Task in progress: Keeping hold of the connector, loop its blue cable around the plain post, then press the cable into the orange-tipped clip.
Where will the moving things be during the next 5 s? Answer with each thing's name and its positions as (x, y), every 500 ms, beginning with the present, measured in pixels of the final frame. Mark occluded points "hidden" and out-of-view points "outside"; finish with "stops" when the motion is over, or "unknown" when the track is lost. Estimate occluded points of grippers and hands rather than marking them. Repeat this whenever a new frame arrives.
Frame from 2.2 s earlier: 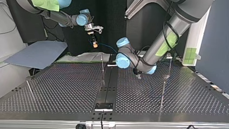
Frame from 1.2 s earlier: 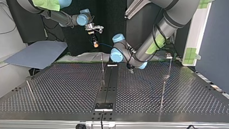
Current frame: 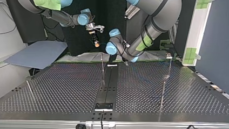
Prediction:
robot's left gripper: (129, 63) (128, 62) (126, 59) (123, 56) (124, 55) (120, 53) (116, 50) (115, 52) (117, 53) (119, 52) (121, 52)

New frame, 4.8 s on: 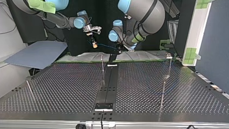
thin blue cable: (143, 72) (143, 71) (142, 72) (142, 72) (141, 72) (140, 73) (139, 73) (139, 73) stops
robot's left gripper: (120, 53) (121, 52) (117, 51) (116, 49) (113, 52) (113, 53) (111, 55) (114, 53) (111, 51) (108, 52) (108, 55)
robot's right gripper: (96, 45) (93, 47) (91, 49) (90, 49) (89, 51) (87, 54) (85, 55) (85, 54) (83, 54) (81, 55) (82, 55)

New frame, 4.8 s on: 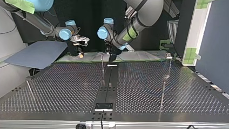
robot's left gripper: (108, 54) (108, 55) (109, 56) (109, 56) (110, 60) (112, 64) (112, 65) (112, 65) (112, 63) (112, 58) (109, 56)
robot's right gripper: (82, 55) (82, 55) (82, 56) (82, 56) (81, 58) (81, 62) (82, 62) (82, 62) (82, 62) stops

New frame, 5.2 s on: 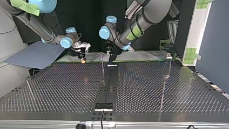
robot's left gripper: (109, 53) (109, 51) (109, 51) (110, 52) (111, 52) (112, 53) (113, 53) (113, 53) (113, 53) (116, 53) (113, 52)
robot's right gripper: (84, 60) (84, 58) (84, 56) (86, 52) (85, 51) (86, 46) (85, 47) (86, 48) (87, 47) (86, 47) (85, 48)

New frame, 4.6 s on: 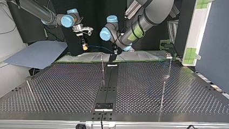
robot's left gripper: (116, 52) (112, 52) (106, 60) (110, 67) (112, 72) (115, 64) (116, 60) (116, 58) (114, 61) (116, 58) (117, 59)

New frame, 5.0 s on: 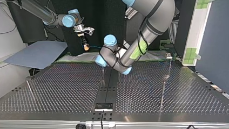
thin blue cable: (138, 75) (138, 74) (139, 74) (139, 74) (140, 72) (141, 71) (141, 71) stops
robot's left gripper: (117, 59) (116, 57) (113, 56) (113, 55) (118, 51) (118, 51) (118, 51) (119, 50) (118, 54) (120, 52) (117, 51)

